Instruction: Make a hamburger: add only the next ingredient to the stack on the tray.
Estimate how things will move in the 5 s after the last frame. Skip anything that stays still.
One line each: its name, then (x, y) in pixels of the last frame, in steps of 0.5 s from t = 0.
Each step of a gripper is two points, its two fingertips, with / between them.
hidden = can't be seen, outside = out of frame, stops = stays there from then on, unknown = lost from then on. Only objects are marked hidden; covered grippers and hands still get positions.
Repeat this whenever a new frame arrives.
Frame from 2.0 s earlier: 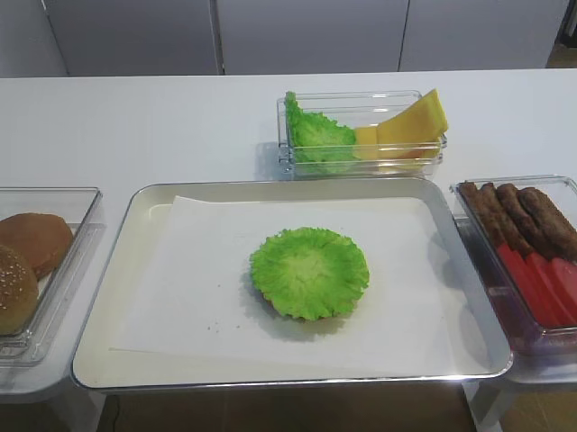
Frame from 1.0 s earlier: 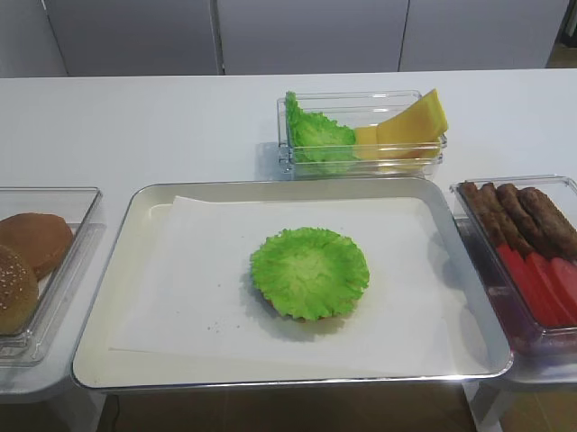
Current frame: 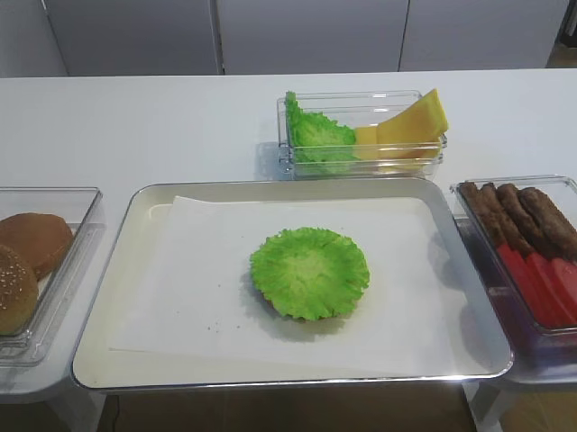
red tomato slice: (536, 288) (536, 288) (536, 288) (536, 288) (536, 288) (536, 288) (536, 287) (537, 280) (541, 222) (539, 156) (446, 161)
robot's right gripper: outside outside (548, 222)/outside (498, 264)/(538, 252) (491, 265)/(517, 256) (492, 263)/(516, 255) (502, 259)/(511, 256) (506, 249)/(515, 246) (528, 181)/(538, 179) (530, 108)/(540, 105) (413, 121)/(421, 116)

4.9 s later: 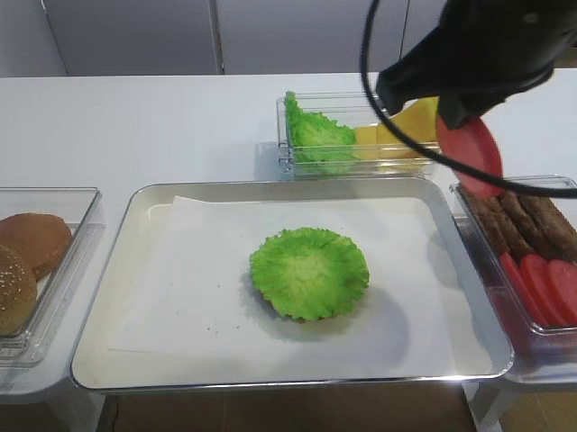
red tomato slice: (469, 152) (378, 189) (350, 234) (334, 243) (334, 244) (334, 245) (331, 247) (329, 250) (323, 260) (321, 265) (321, 265)
robot's right gripper: (444, 117)/(453, 112) (352, 162)/(359, 157) (326, 206)/(333, 202) (310, 218)/(317, 214) (309, 212)/(316, 207) (306, 226)/(312, 221) (304, 227)/(313, 220) (293, 239)/(324, 215) (282, 251)/(334, 213) (272, 253)/(332, 207) (270, 181)/(337, 139)

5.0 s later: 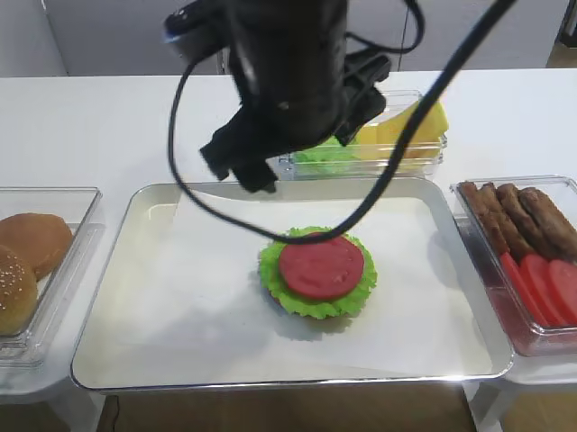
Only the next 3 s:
robot's right gripper: (270, 181)/(337, 139) (438, 53)/(516, 36) outside outside stops

